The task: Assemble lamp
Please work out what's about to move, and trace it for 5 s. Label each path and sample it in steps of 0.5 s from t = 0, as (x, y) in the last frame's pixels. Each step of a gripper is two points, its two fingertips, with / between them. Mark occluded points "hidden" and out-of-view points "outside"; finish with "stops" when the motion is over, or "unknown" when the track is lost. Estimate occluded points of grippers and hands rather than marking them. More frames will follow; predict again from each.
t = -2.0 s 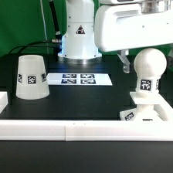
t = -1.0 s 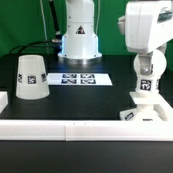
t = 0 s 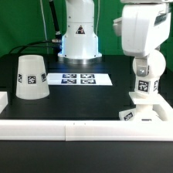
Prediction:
gripper: (143, 75)/(151, 67) (136, 74)/(158, 68) (133, 72)/(163, 70) (131, 71)/(162, 72) (131, 71)/(169, 71) (134, 74)/(166, 68) (139, 75)/(161, 67) (146, 74)/(156, 65) (144, 73)/(152, 66) (139, 73)/(157, 67) (134, 71)/(163, 68)

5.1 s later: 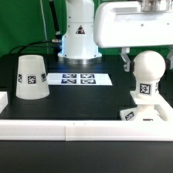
gripper: (133, 71)/(163, 69) (132, 69)/(164, 71) (134, 68)/(162, 72) (132, 68)/(165, 72) (130, 71)/(168, 69) (135, 72)/(169, 66) (141, 72)/(166, 64) (143, 75)/(157, 65) (144, 74)/(153, 66) (138, 74)/(154, 67) (134, 73)/(160, 68)

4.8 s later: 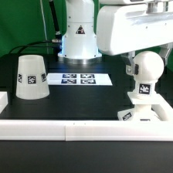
gripper: (135, 73)/(158, 67) (132, 71)/(163, 69) (133, 69)/(164, 70) (138, 68)/(166, 72) (138, 68)/(160, 73) (139, 67)/(162, 74) (136, 60)/(165, 64) (130, 55)/(164, 56) (131, 56)/(164, 57) (123, 54)/(156, 52) (114, 54)/(147, 53)

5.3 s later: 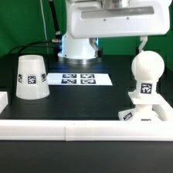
white lamp shade: (32, 78) (32, 78) (32, 78) (32, 78) (32, 78) (32, 78) (32, 78) (32, 78) (34, 77) (43, 72) (54, 59)
gripper: (102, 57)/(134, 56) (66, 59)/(96, 58) (44, 57)/(74, 56) (44, 58)/(73, 56) (41, 51)/(68, 49) (36, 56)/(63, 54) (33, 62)/(60, 60) (35, 65)/(58, 64) (46, 64)/(48, 64) (51, 61)/(53, 61) (65, 44)/(67, 44)

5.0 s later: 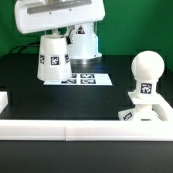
white lamp base: (143, 112) (143, 112) (143, 112) (143, 112) (143, 112) (143, 112) (142, 112) (140, 112) (139, 112) (139, 111) (136, 111)
white lamp shade: (54, 59) (63, 55) (80, 44) (104, 27) (115, 22) (136, 25) (149, 33) (145, 43) (144, 55) (144, 68) (140, 73)
gripper: (65, 44)/(67, 44) (68, 44)/(70, 43) (93, 27)/(95, 27) (116, 11)/(118, 10) (126, 5)/(128, 4) outside (160, 20)/(162, 20) (160, 21)/(162, 21) (158, 38)/(161, 38) (160, 51)/(162, 50) (155, 51)/(167, 49)

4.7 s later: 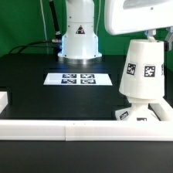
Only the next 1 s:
white lamp base: (139, 111) (134, 111) (130, 111)
white lamp shade: (144, 70) (138, 75) (133, 78)
gripper: (159, 52)/(162, 51) (151, 50)/(171, 47) (144, 35)/outside

